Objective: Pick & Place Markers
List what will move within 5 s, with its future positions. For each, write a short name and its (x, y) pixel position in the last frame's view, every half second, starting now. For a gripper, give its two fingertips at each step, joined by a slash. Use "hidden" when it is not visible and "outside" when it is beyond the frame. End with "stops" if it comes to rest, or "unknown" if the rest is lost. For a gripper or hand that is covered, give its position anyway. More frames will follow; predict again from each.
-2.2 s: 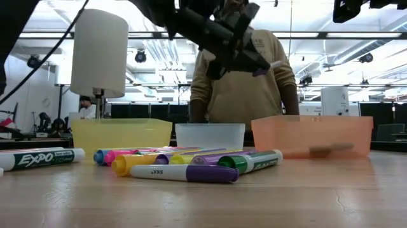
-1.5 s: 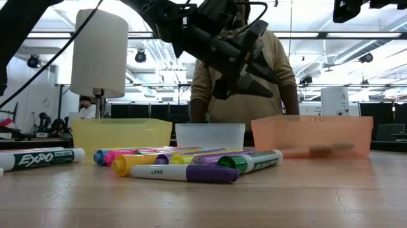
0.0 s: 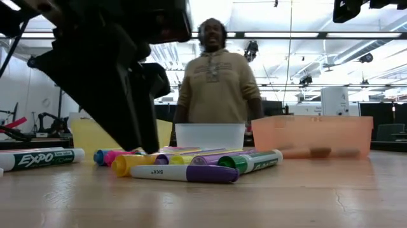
white marker with purple cap: (185, 173) (185, 173) (217, 123) (248, 73) (278, 62) (280, 79) (283, 89) hidden hidden hidden hidden
green Expo marker: (251, 161) (251, 161) (259, 161) (266, 160) stops
violet highlighter: (225, 160) (225, 160) (230, 161) (235, 161) stops
robot's left gripper: (151, 138)/(135, 134) (156, 161)/(142, 162) (158, 158)/(157, 158) (220, 76)/(220, 76) (261, 64)/(262, 63) (266, 79)/(267, 77) (268, 88)/(270, 86) (259, 78)/(265, 65) (177, 22)/outside (63, 68)/(50, 38) outside

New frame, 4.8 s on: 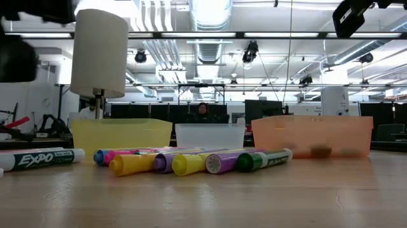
white marker with yellow cap: (1, 172) hidden hidden hidden hidden (10, 113) (98, 68) (197, 44) (233, 22) (232, 22) (243, 39)
dark green Expo marker: (31, 160) (31, 160) (31, 160) (35, 160) (40, 160) (39, 160) stops
robot's left gripper: outside outside outside outside outside outside (96, 59)/(94, 56) (187, 47)/(188, 43) (221, 25)/(222, 21) (220, 24)/(221, 20) (220, 22)/(221, 18)
robot's right gripper: outside outside outside outside outside outside (327, 1)/(320, 19) (316, 9)/(308, 39) (264, 10)/(262, 38) (248, 5)/(246, 30) (248, 14)/(248, 17)

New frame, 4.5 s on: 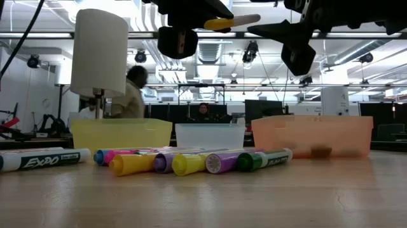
white marker with yellow cap: (232, 22) (243, 39) (254, 57) (265, 74) (299, 81) (315, 98) hidden hidden hidden hidden hidden
robot's left gripper: (220, 24)/(221, 20) (220, 22)/(221, 18) (221, 28)/(225, 5) outside outside outside (162, 35)/(160, 9) (124, 74)/(121, 55) (17, 130)/(8, 121) outside outside
robot's right gripper: (248, 5)/(246, 30) (248, 14)/(248, 17) (255, 37)/(255, 39) (276, 61)/(276, 62) (318, 64)/(318, 65) (323, 83)/(323, 83) (321, 101)/(322, 102) (310, 87)/(316, 94) (295, 57)/(299, 67) stops

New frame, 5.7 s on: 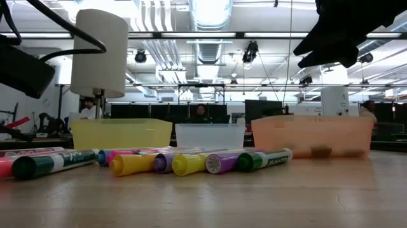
white marker with red cap: hidden (21, 147) (78, 106) (178, 47) (195, 28) (212, 9) (226, 10) (237, 25) (277, 61) (300, 93) hidden
dark red Expo marker: (22, 156) (40, 158) (51, 158) stops
coral Expo marker: (31, 163) (45, 165) (56, 166) stops
dark green Expo marker: (57, 163) (77, 163) (84, 162) stops
robot's left gripper: outside outside (58, 99)/(58, 99) (166, 36)/(166, 36) (199, 3)/(199, 3) outside outside (210, 0)/outside (205, 10)/outside (202, 16)/(205, 2) (192, 35)/(195, 22)
robot's right gripper: (294, 55)/(298, 66) (290, 47)/(294, 60) (292, 20)/(291, 43) outside/(274, 21) outside/(249, 17) outside/(234, 3) outside (241, 2)/(241, 5) (278, 50)/(279, 51) (302, 78)/(303, 79) (298, 86)/(302, 90)

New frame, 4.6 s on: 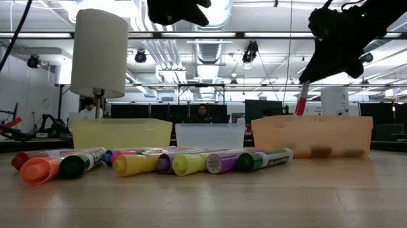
dark red Expo marker: (51, 158) (51, 158) (51, 158) (51, 158) (51, 158) (51, 158) (42, 158) (44, 146) (69, 112) (109, 80) (118, 96)
robot's left gripper: (200, 21)/(203, 7) (192, 35)/(195, 22) (172, 43)/(173, 31) (113, 100)/(112, 96) (83, 128)/(84, 128) (87, 141)/(92, 141) (82, 155)/(87, 155) (90, 149)/(91, 150) (102, 107)/(103, 107) (134, 81)/(134, 82) (139, 97)/(139, 98)
robot's right gripper: (301, 82)/(302, 83) (297, 85)/(303, 89) (299, 71)/(302, 79) (301, 49)/(301, 60) (297, 41)/(297, 53) (297, 41)/(297, 52) (297, 41)/(297, 52) (297, 41)/(297, 52) (297, 43)/(297, 52) (299, 50)/(299, 59) (300, 51)/(299, 58)

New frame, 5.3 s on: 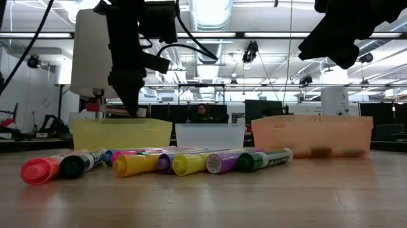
coral Expo marker: (56, 166) (56, 166) (56, 166) (57, 166) (57, 166) (58, 165) (57, 164) (63, 155) (79, 114) (116, 94) (118, 110)
dark green Expo marker: (84, 162) (84, 162) (84, 162) (85, 162) (86, 162) (87, 162) (90, 162) (98, 162) (110, 159) stops
orange highlighter: (153, 162) (153, 162) (153, 162) (153, 162) (153, 162) (153, 162) (153, 162) (157, 162) (178, 159) (182, 158) (182, 158)
pink highlighter: (144, 157) (144, 157) (144, 157) (144, 157) (144, 157) (144, 157) (144, 157) (145, 157) (152, 157) stops
blue highlighter: (133, 156) (133, 156) (133, 156) (133, 156) (134, 156) (134, 156) (134, 156) (136, 156) (142, 156) stops
robot's left gripper: (135, 110)/(134, 111) (140, 110)/(141, 113) (136, 108)/(136, 110) (117, 95)/(107, 93) (99, 95)/(76, 90) (80, 141)/(53, 143) (80, 148)/(53, 151) (69, 158)/(51, 160) (66, 118)/(60, 118) (122, 85)/(119, 87) (122, 111)/(121, 112)

